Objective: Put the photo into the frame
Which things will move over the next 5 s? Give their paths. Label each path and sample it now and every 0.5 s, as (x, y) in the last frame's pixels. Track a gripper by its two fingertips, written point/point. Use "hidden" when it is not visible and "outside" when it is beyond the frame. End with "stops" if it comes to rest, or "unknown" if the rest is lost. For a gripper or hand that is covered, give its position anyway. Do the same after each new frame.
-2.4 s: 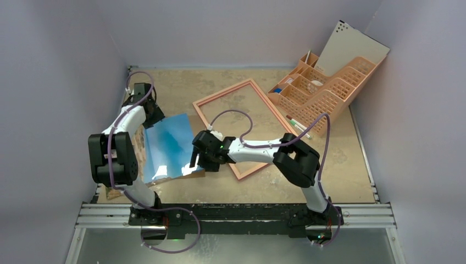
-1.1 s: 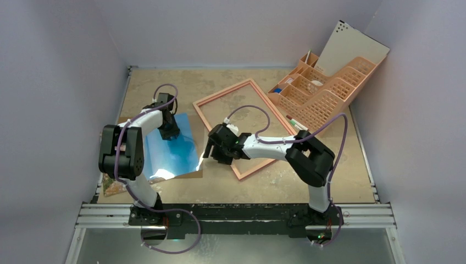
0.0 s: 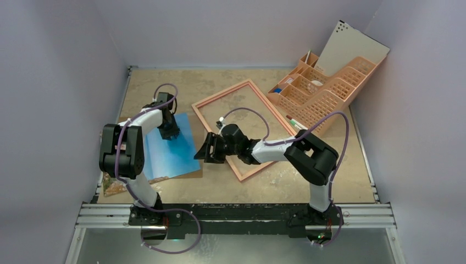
clear plastic sheet: (159, 150) (159, 150) (159, 149) (164, 136) (171, 125) (195, 104) (209, 99) (216, 106) (221, 110) (222, 116) (225, 116)
robot's left gripper: (171, 139)/(176, 137) (170, 139)/(175, 137) (164, 132)/(171, 130) (148, 106)/(157, 102) (151, 102)/(161, 98) (179, 66)/(191, 66) (181, 61)/(197, 72) (185, 71)/(197, 86) (194, 72)/(199, 87) (199, 76)/(201, 90) (199, 79)/(200, 91)
robot's right gripper: (195, 157)/(204, 161) (195, 160)/(200, 163) (195, 160)/(195, 160) (184, 161)/(184, 161) (188, 158)/(188, 158) (220, 125)/(220, 125) (238, 114)/(238, 114) (248, 112)/(248, 112) (251, 115)/(251, 115) (254, 118)/(254, 118) (255, 111)/(255, 111)

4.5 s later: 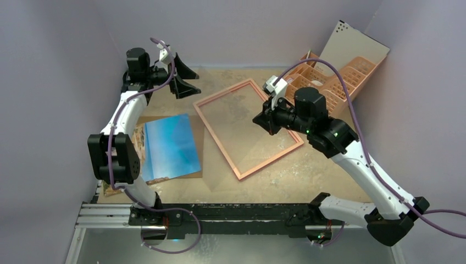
wooden picture frame: (247, 126) (247, 126) (247, 126) (247, 126) (247, 126) (247, 126) (247, 126) (245, 129) (238, 139) stops
clear plastic sheet: (222, 117) (226, 116) (226, 116) (225, 115) (208, 94) (184, 73) (173, 63) (173, 63) (173, 63) (172, 63) (169, 62)
robot's left gripper: (200, 76)/(201, 90) (200, 80)/(200, 91) (203, 93)/(203, 95) (203, 93)/(202, 94) (184, 70)/(184, 70) (161, 56)/(162, 57) (157, 56)/(158, 56) (157, 56)/(158, 56) (157, 56)/(158, 56) (156, 56)/(157, 56) (152, 56)/(153, 56)
robot's right gripper: (254, 118)/(254, 118) (255, 111)/(255, 111) (254, 109)/(254, 109) (254, 108)/(268, 98) (270, 91)/(294, 88) (253, 128)/(269, 127) (246, 160)/(259, 156) (235, 174)/(246, 168) (208, 181)/(218, 175) (195, 167)/(208, 162) (200, 160)/(206, 159)

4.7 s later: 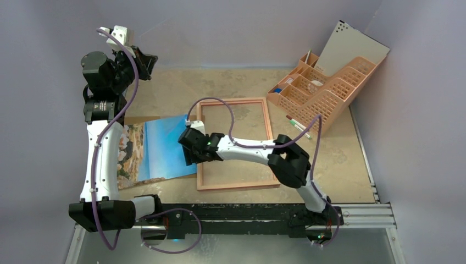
wooden picture frame: (235, 143) (238, 141) (240, 141) (238, 148) (240, 154) stops
clear plastic sheet: (171, 63) (168, 62) (169, 62) (170, 62) (172, 62) (172, 63) (176, 64) (192, 64) (215, 64) (222, 62) (222, 62)
robot's left gripper: (155, 55)/(156, 56) (151, 56)/(153, 56) (153, 56)/(154, 56) (154, 56)/(155, 56) (155, 57)/(157, 57) (156, 57)/(157, 57) (158, 57)/(159, 57) (170, 55)/(171, 55) (181, 51)/(182, 52) (181, 50)/(181, 52) (180, 43)/(181, 44)
robot's right gripper: (190, 160)/(203, 156) (205, 159)/(208, 159) (208, 160)/(211, 160) (201, 165)/(205, 165) (199, 167)/(203, 168) (202, 167)/(206, 168) (197, 157)/(212, 159) (220, 106)/(238, 104) (260, 54)/(279, 49) (260, 72)/(268, 57) (263, 85)/(265, 80)

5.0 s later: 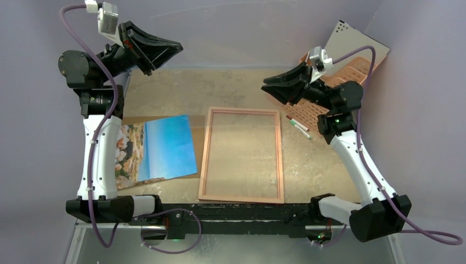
clear plastic sheet: (222, 62) (224, 72) (225, 90) (224, 111) (226, 125) (231, 135) (237, 144) (240, 150) stops
robot's left gripper: (180, 43)/(181, 44) (181, 43)/(181, 44) (168, 48)/(183, 54) (159, 79)/(178, 77) (182, 122)/(193, 117) (195, 130)/(204, 124) (198, 132)/(206, 127) (199, 133)/(206, 129) stops
robot's right gripper: (263, 85)/(265, 80) (263, 87)/(263, 87) (266, 104)/(266, 104) (263, 119)/(263, 119) (257, 136)/(257, 136) (262, 140)/(262, 140) (261, 147)/(261, 147) (262, 147)/(262, 147) (263, 147)/(263, 147) (262, 149)/(262, 149) (262, 152)/(262, 152)

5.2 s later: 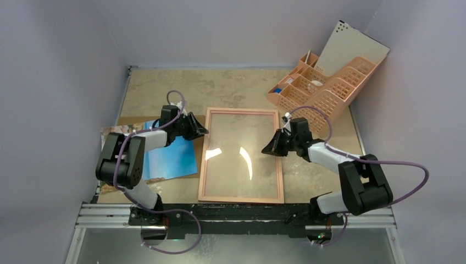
robot's left gripper: (204, 134)/(208, 131) (204, 133)/(206, 132) (205, 133)/(207, 132) (204, 131)/(211, 127) (207, 120)/(215, 117) (210, 116)/(215, 114) (211, 114)/(215, 113) (212, 113)/(218, 112) (206, 110)/(218, 108) (194, 135)/(207, 132) (193, 141)/(206, 139)
robot's right gripper: (262, 152)/(262, 152) (260, 153)/(260, 153) (262, 157)/(262, 157) (260, 149)/(265, 151) (262, 153)/(262, 153) (260, 156)/(260, 156) (260, 156)/(262, 157) (260, 148)/(262, 150) (260, 152)/(260, 152) (259, 155)/(263, 159) (258, 154)/(268, 161)

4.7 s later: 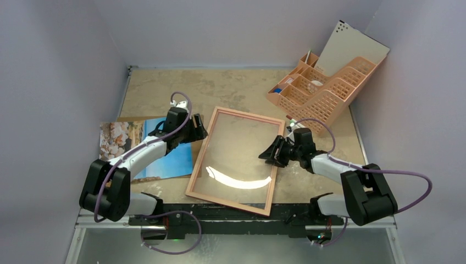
robot's left gripper: (193, 136)/(207, 134) (193, 141)/(206, 138) (193, 141)/(206, 138) (193, 141)/(206, 139) (192, 140)/(205, 137) (195, 142)/(208, 140) (197, 147)/(208, 144) (199, 148)/(208, 145) (202, 145)/(212, 142) (190, 135)/(203, 132) (166, 141)/(175, 136)
robot's right gripper: (259, 156)/(265, 161) (260, 154)/(271, 161) (264, 158)/(271, 163) (261, 158)/(272, 164) (266, 160)/(280, 166) (270, 154)/(284, 160) (266, 147)/(278, 151) (262, 136)/(273, 139) (265, 132)/(277, 136) (267, 117)/(281, 122) (214, 133)/(224, 135)

